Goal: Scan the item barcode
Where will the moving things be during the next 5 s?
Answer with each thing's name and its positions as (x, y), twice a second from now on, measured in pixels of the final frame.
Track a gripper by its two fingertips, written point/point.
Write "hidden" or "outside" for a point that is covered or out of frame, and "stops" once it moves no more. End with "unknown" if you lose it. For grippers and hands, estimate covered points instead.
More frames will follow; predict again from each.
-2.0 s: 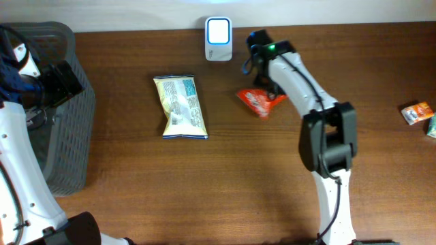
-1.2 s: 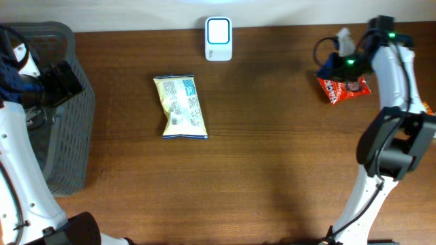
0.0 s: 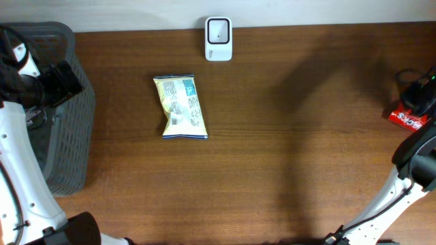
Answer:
pale yellow snack bag: (181, 107) (181, 107) (181, 107) (191, 110) (222, 111) (252, 112) (252, 115) stops
robot's left gripper: (46, 108)/(81, 84) (46, 108)/(81, 84) (46, 108)/(81, 84) (46, 108)/(81, 84) (46, 108)/(81, 84) (46, 108)/(81, 84) (46, 108)/(81, 84) (46, 108)/(81, 84) (46, 108)/(81, 84) (93, 99)/(116, 80) (209, 111)/(239, 112)
robot's right gripper: (404, 109)/(407, 111) (246, 75)/(269, 77) (186, 115)/(203, 113) (205, 119)/(205, 119) (267, 96)/(269, 95) (248, 105)/(266, 104) (280, 93)/(280, 93) (268, 108)/(268, 108) (316, 87)/(350, 96) (354, 89)/(385, 106) (354, 89)/(385, 106)

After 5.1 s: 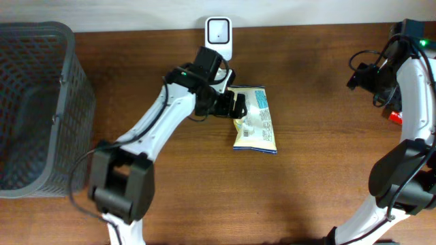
pale yellow snack bag: (253, 118) (253, 118) (214, 103) (166, 85) (192, 107) (219, 129) (220, 130) stops
robot's left gripper: (217, 111)/(245, 112) (239, 114)/(242, 113) (165, 85)/(165, 85) (160, 90)/(160, 90) (236, 127)/(241, 129) (218, 134)/(218, 134) (234, 111)/(234, 111) (223, 104)/(223, 104) (220, 143)/(220, 143) (230, 119)/(230, 119) (224, 79)/(233, 81)

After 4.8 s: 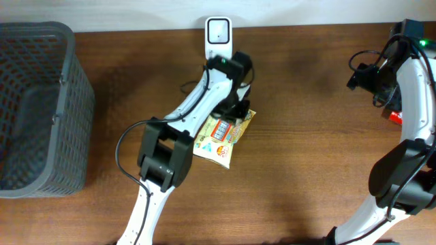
pale yellow snack bag: (222, 132) (222, 132) (221, 131) (221, 136) (220, 140) (202, 120) (195, 120) (211, 75) (227, 29) (248, 14) (350, 66)
robot's left gripper: (235, 125)/(235, 125) (138, 51)/(174, 46) (99, 54)/(134, 43) stops
robot's right gripper: (354, 89)/(385, 106) (354, 89)/(385, 106) (320, 73)/(343, 92) (212, 119)/(237, 130) (221, 143)/(221, 143) (199, 125)/(199, 126) (193, 130)/(193, 130) (197, 127)/(197, 127) (231, 26)/(232, 27) (225, 23)/(225, 23) (385, 64)/(385, 64)

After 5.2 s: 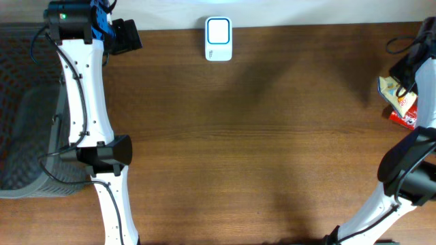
pale yellow snack bag: (402, 94) (390, 91) stops
robot's left gripper: (99, 54)/(134, 43) (99, 54)/(134, 43) (99, 54)/(134, 43) (99, 54)/(134, 43) (99, 54)/(134, 43) (99, 54)/(134, 43) (99, 54)/(134, 43) (99, 54)/(134, 43) (99, 54)/(134, 43) (97, 54)/(133, 43) (106, 48)/(149, 39)
robot's right gripper: (408, 83)/(408, 83) (397, 81)/(424, 103) (340, 130)/(377, 147) (321, 167)/(356, 182) (305, 161)/(337, 165) (307, 145)/(340, 143) (306, 148)/(340, 147) stops

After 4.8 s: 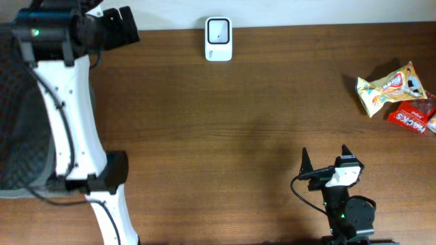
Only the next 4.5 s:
robot's left gripper: (94, 41)/(134, 29) (127, 112)/(166, 108) (100, 165)/(139, 158) (112, 156)/(149, 154) (105, 158)/(142, 153) stops

